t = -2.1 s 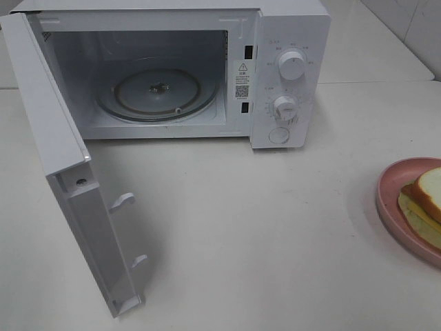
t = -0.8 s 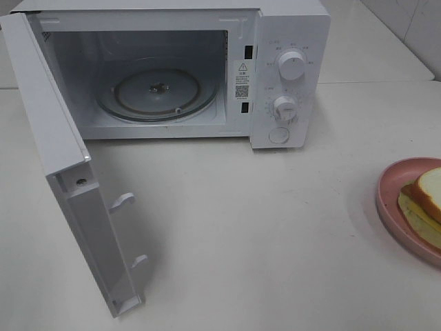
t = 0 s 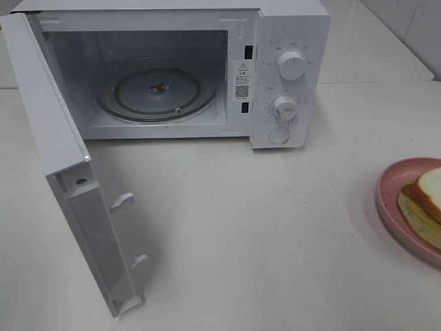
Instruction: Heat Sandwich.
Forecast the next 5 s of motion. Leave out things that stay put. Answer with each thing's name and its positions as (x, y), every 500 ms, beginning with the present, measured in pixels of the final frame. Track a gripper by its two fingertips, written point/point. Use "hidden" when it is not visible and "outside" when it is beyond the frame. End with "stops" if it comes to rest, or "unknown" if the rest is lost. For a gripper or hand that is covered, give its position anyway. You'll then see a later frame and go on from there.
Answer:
white microwave door: (68, 156) (68, 156) (68, 156) (71, 154) (83, 149) (95, 143) (118, 124) (135, 106) (141, 93) (142, 87) (142, 84)
black robot gripper: outside outside outside outside outside (61, 128)/(67, 165) (101, 115)/(109, 150) (144, 97)/(157, 130) (181, 78)/(201, 107) (205, 75)/(225, 101) (228, 76)/(248, 102)

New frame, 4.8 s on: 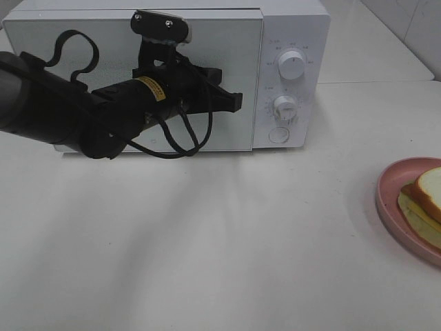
black robot gripper: (220, 76)/(240, 102) (236, 76)/(258, 103) (240, 76)/(263, 102) (218, 77)/(239, 101) (200, 77)/(220, 100) outside outside outside outside outside outside

